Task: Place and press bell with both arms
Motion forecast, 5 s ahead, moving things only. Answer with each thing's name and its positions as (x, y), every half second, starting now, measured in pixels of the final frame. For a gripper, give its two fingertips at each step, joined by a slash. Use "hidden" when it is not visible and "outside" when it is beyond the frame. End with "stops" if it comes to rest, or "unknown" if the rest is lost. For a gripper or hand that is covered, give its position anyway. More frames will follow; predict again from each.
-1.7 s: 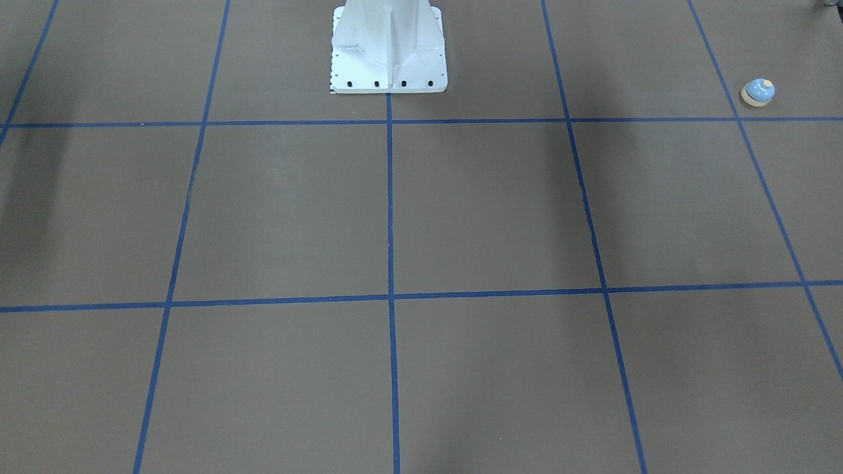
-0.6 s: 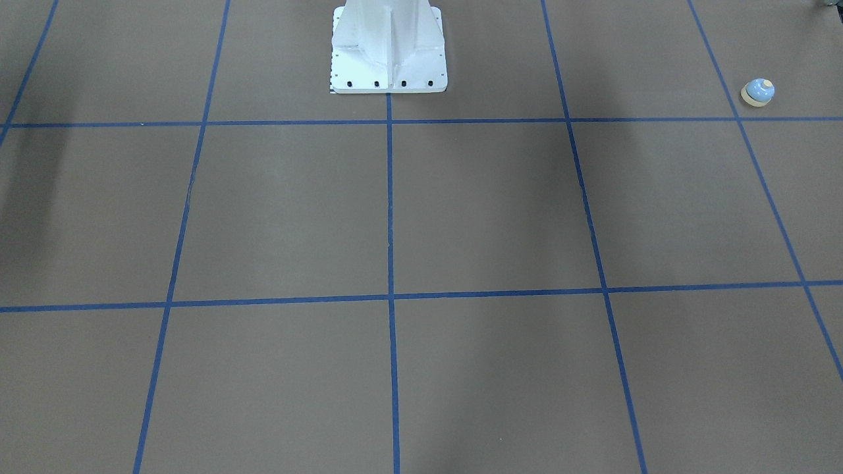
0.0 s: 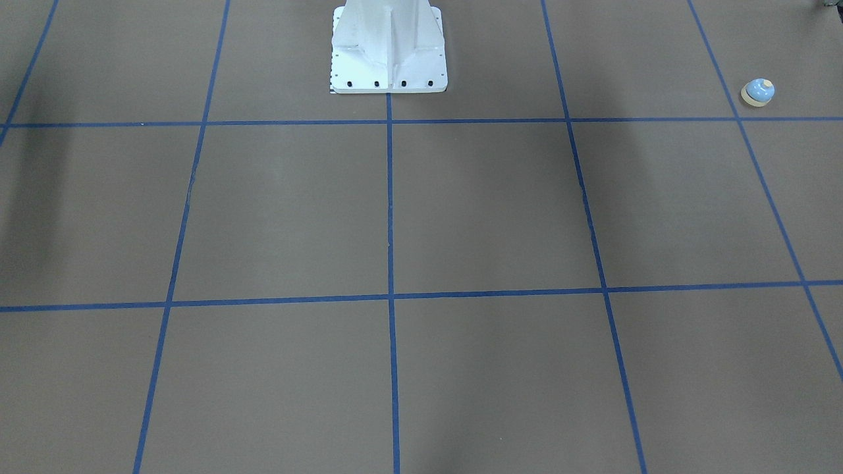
robot's left gripper: outside (833, 82)/(809, 126) (796, 54)/(792, 97) (780, 51)/(790, 88) (771, 64)/(781, 98) (754, 70)/(763, 102) (748, 70)/(758, 102) (760, 69)/(769, 101) (762, 73)/(771, 105) (757, 79)/(766, 110) (766, 80)/(773, 105)

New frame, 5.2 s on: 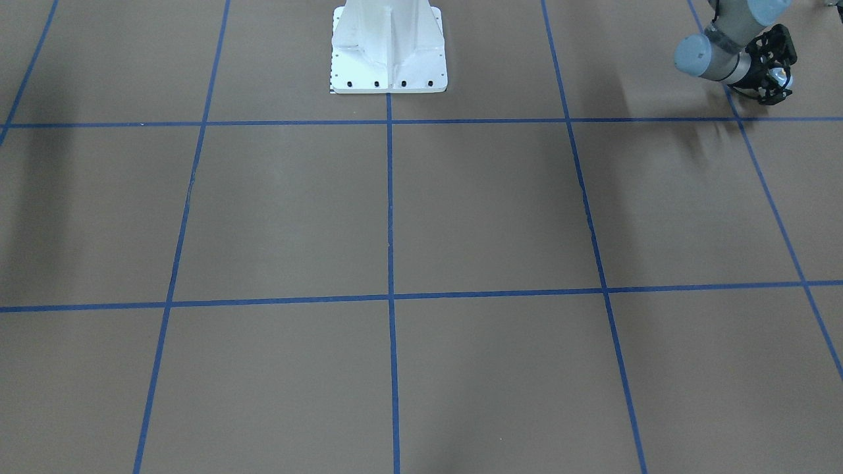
light blue bell: (778, 79) (786, 54) (775, 79) (699, 158) (614, 220) (509, 246) (425, 265) (388, 269) (382, 272) (379, 270) (375, 266)
robot's left gripper: (779, 71)/(786, 94) (800, 37)/(803, 63) (780, 75)/(772, 105) (741, 169)/(719, 196) (614, 236)/(579, 247) (488, 268)/(451, 265) (441, 282)/(405, 275) (403, 283)/(368, 275) (396, 288)/(363, 281) (391, 281)/(357, 273) (385, 274)/(337, 262)

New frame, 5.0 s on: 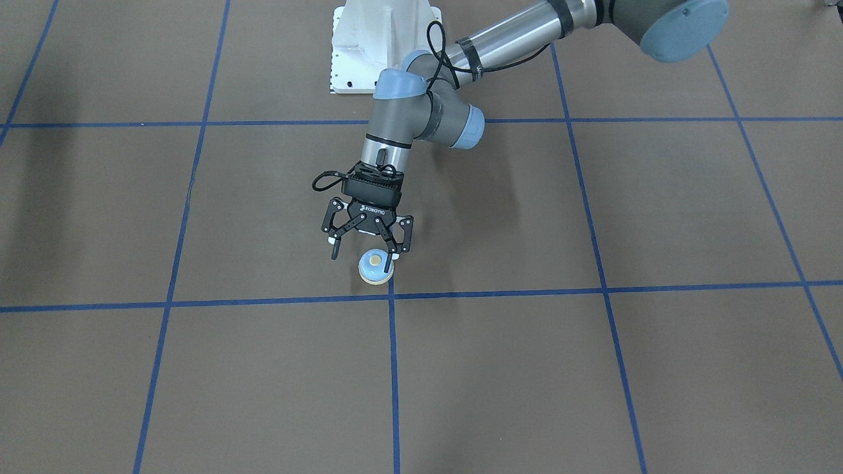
robot's left gripper: (385, 273)/(338, 261) (452, 338)/(396, 327) (576, 368)/(518, 354) (671, 336)/(614, 319) (731, 298)/(675, 281) (747, 286)/(691, 269) stops
robot's right gripper: outside outside (56, 227)/outside (273, 245)/(226, 241) (344, 243)/(344, 243) (375, 260)/(375, 260) (376, 266)/(376, 266) (375, 265)/(375, 265) (379, 269)/(379, 269) (381, 261)/(381, 261) (374, 254)/(354, 253)

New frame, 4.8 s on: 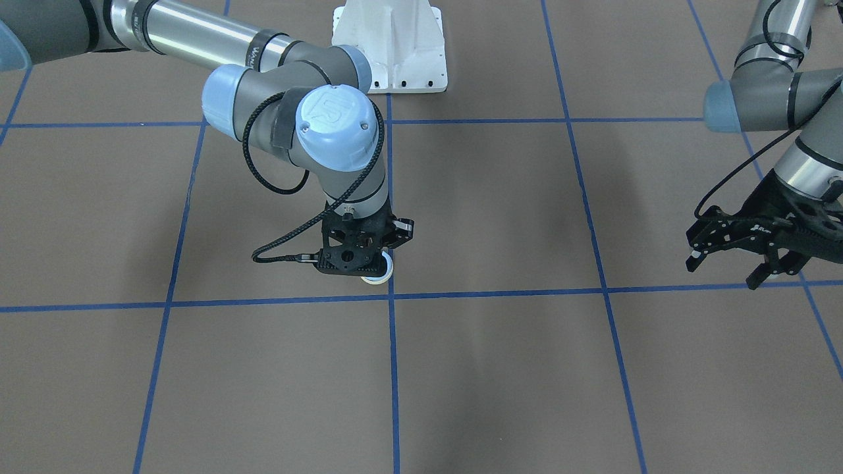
robot's left gripper: (747, 285)/(691, 269) (764, 278)/(708, 261) (831, 264)/(770, 246) outside outside outside outside outside stops
robot's right gripper: (377, 255)/(374, 255) (322, 249)/(273, 247) (173, 246)/(108, 253) outside outside outside outside outside outside stops

